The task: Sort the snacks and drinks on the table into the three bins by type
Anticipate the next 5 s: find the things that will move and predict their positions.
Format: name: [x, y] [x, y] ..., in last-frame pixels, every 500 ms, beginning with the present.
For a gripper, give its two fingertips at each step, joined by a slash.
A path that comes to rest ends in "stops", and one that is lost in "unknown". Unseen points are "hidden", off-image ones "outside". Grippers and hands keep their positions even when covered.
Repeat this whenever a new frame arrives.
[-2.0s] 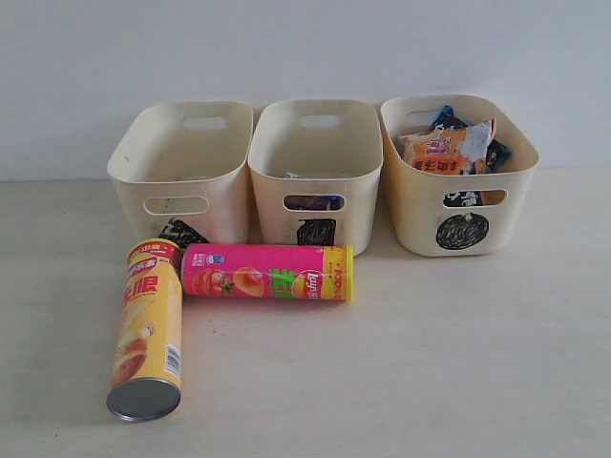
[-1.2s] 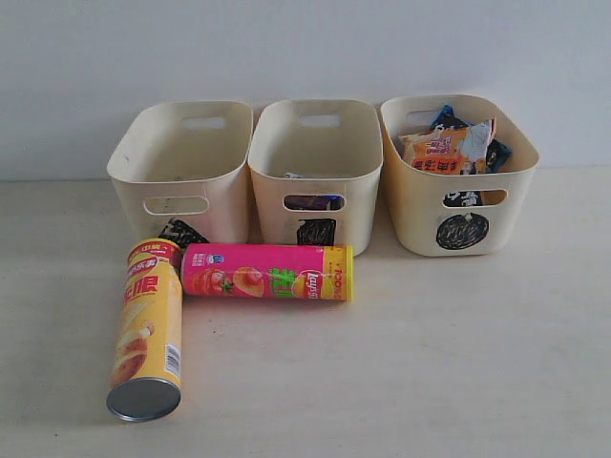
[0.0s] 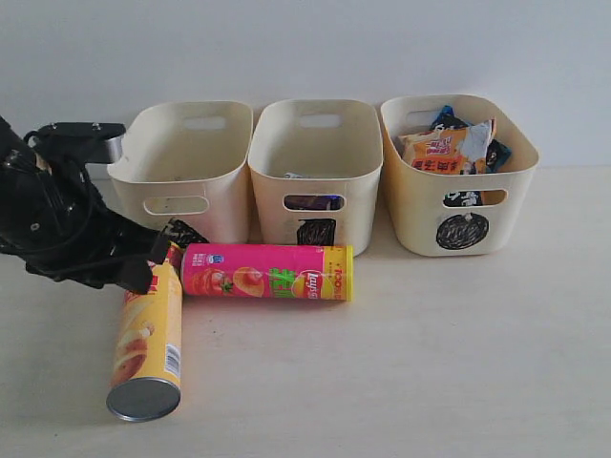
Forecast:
yellow chip can: [149, 325] [149, 325] [146, 327] [117, 307] [88, 287] [90, 203] [137, 107] [167, 85] [175, 99] [178, 113] [191, 176]
pink chip can: [267, 272] [267, 272] [267, 272] [274, 272] [281, 273] stops
robot's left gripper: [108, 281]/[148, 286] [106, 331]/[193, 335] [110, 353]/[185, 361] [108, 351]/[168, 357] [67, 308]/[129, 322] [28, 213]/[98, 230] [114, 111]/[174, 124] [131, 90]/[184, 99] [154, 111]/[203, 118] [160, 128]/[206, 135] [154, 129]/[210, 138]

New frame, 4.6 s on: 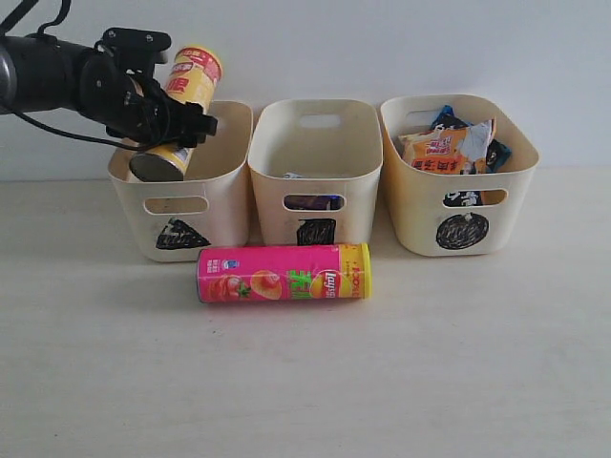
yellow chip can: [178, 115] [194, 191] [203, 193] stops
robot's left gripper: [159, 129]/[207, 136] [151, 123]/[208, 134] [141, 102]/[154, 108] [154, 139]/[157, 141] [223, 191]/[224, 194] [272, 223]/[279, 289] [272, 237]/[283, 302] [273, 237]/[281, 309] [277, 245]/[286, 316] [282, 249]/[291, 318] [283, 264]/[289, 312]

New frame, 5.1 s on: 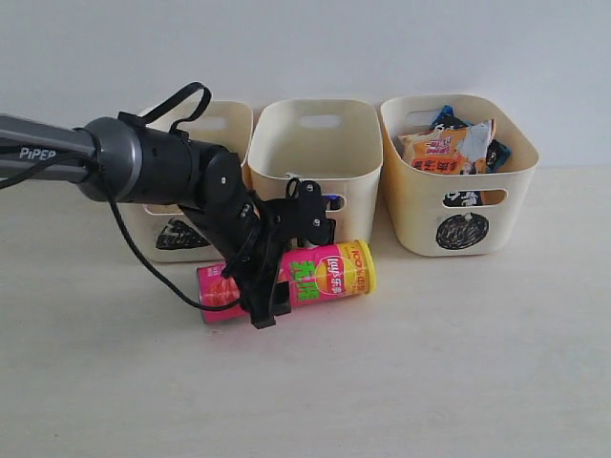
pink chip can: [286, 281] [275, 223] [243, 140] [181, 92] [170, 88] [180, 106] [176, 151] [174, 177] stops
robot's left gripper: [282, 266]/[288, 313] [269, 229]/[276, 280] [215, 109]/[253, 148] [136, 72]/[188, 86] [153, 80]/[201, 89] [166, 115]/[210, 123] [160, 117]/[214, 127] [156, 111]/[169, 114] [99, 122]/[102, 123] [25, 132]/[29, 133] outside

